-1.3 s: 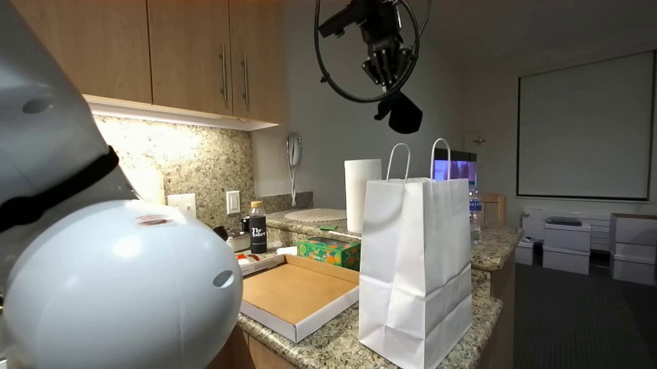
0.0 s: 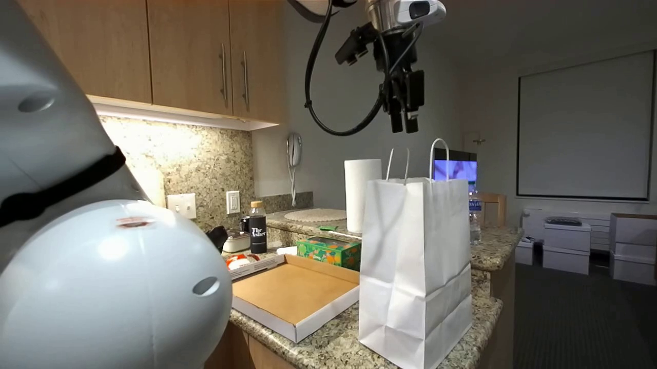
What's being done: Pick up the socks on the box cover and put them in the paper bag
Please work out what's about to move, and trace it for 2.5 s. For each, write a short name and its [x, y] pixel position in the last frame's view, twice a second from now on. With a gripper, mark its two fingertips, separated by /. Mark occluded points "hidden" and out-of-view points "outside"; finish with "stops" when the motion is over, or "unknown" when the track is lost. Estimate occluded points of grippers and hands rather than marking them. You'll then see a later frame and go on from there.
gripper: [412, 132]/[400, 133] [375, 126]/[356, 128] [326, 147]/[305, 149] [306, 189]/[285, 187] [299, 219]/[276, 216] [299, 219]/[275, 216]

